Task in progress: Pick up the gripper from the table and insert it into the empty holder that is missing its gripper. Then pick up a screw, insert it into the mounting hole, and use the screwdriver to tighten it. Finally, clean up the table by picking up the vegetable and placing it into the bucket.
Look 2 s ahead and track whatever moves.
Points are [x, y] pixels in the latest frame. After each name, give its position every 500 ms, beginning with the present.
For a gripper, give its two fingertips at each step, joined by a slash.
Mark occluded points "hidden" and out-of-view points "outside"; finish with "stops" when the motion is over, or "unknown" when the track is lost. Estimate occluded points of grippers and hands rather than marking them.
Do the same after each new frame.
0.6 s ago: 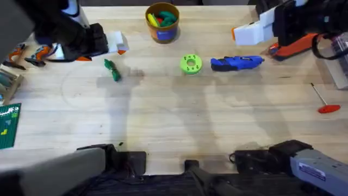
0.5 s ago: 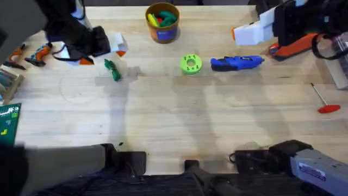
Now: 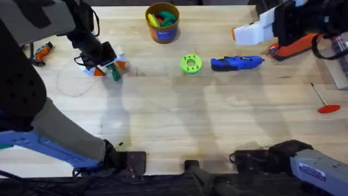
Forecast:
green toy vegetable: [113, 70] [113, 70] [131, 16] [160, 4] [162, 12]
left gripper: [103, 75]/[123, 68] [110, 70]/[117, 69] [121, 16]/[127, 18] outside [159, 7]/[166, 8]

